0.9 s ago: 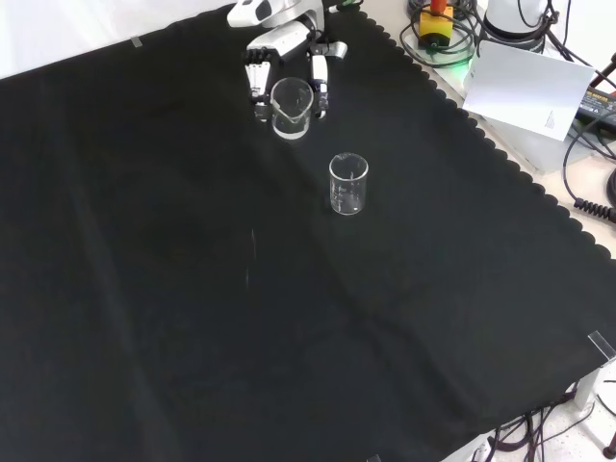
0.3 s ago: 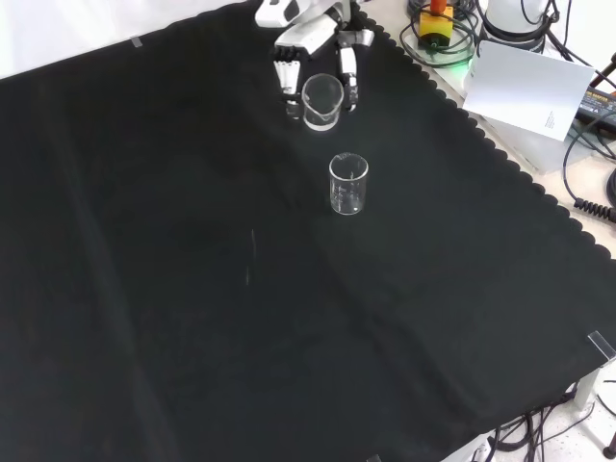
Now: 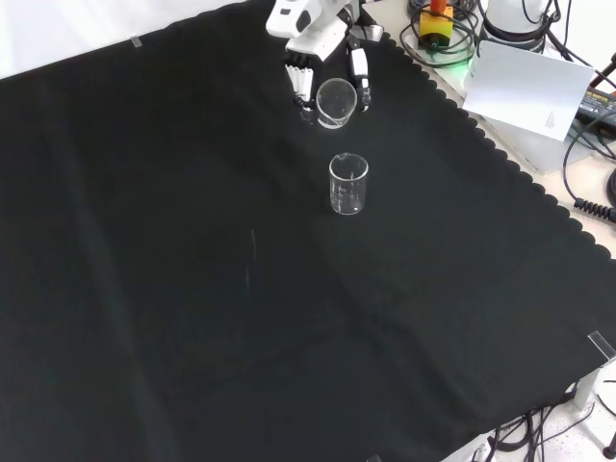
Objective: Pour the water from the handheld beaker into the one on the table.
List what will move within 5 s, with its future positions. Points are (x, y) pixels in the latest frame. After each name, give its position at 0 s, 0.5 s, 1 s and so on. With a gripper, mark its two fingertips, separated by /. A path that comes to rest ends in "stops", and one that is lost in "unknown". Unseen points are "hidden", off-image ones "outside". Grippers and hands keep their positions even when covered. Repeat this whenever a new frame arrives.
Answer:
clear glass beaker: (335, 103) (346, 112) (345, 117) (343, 122) (343, 126) (343, 126) (343, 127) (346, 129) (350, 130) stops
robot gripper: (309, 120)/(363, 108) (318, 128)/(372, 115) (318, 134)/(370, 119) (318, 140)/(369, 122) (319, 144)/(369, 124) (319, 144)/(369, 125) (318, 146)/(369, 126) (321, 148)/(372, 127) stops

